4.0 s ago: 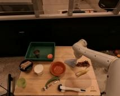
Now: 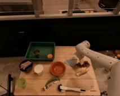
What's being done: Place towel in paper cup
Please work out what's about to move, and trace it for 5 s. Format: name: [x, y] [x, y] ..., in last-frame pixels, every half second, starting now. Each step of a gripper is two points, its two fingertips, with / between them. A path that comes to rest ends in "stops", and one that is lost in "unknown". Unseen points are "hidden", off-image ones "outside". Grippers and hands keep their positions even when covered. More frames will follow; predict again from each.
grey-blue towel: [71, 63] [71, 63] [71, 63] [71, 63] [71, 63] [70, 63] [70, 63] [70, 63] [70, 62] [71, 61] [70, 60]
robot's right gripper: [81, 64]/[75, 55] [81, 65]/[75, 55] [81, 65]/[75, 56] [81, 65]/[75, 56] [80, 65]/[73, 56] [78, 66]/[70, 57] [76, 66]/[69, 57] [75, 67]/[69, 58] [73, 65]/[70, 61] [72, 63]/[72, 62] [73, 61]/[73, 60]

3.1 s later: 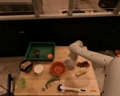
grey-blue towel: [70, 63] [70, 63] [70, 62] [71, 61] [70, 60] [69, 59] [68, 58] [65, 59] [62, 59] [60, 60] [57, 61]
robot's right gripper: [75, 66]/[69, 58] [75, 67]/[69, 59] [73, 65]/[71, 61] [72, 63]/[72, 62] [73, 60]/[73, 60] [72, 58]/[72, 58] [70, 59]/[69, 58] [67, 59]/[66, 59] [63, 60]/[63, 59] [60, 60]/[59, 60] [57, 61]/[56, 61]

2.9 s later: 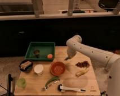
grey-blue towel: [68, 58] [66, 58] [63, 59] [60, 60] [57, 61] [55, 61] [52, 62] [49, 63] [46, 63] [43, 64] [41, 65]
robot's right gripper: [70, 58]/[70, 58] [68, 59]/[67, 58] [64, 60]/[63, 59] [60, 60]/[60, 60] [58, 61]/[57, 61] [56, 62]/[55, 62] [53, 63]/[52, 63] [49, 64]/[49, 63] [46, 64]/[45, 64] [44, 64]/[43, 64] [42, 64]/[41, 65]

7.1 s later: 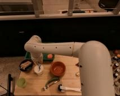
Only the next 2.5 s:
grey-blue towel: [39, 66] [39, 67] [38, 69] [38, 69] stops
robot's right gripper: [40, 66]/[39, 66] [39, 66]/[39, 66] [38, 68]/[37, 68] [37, 70]/[36, 70] [39, 69]/[34, 72] [43, 67]/[30, 73]

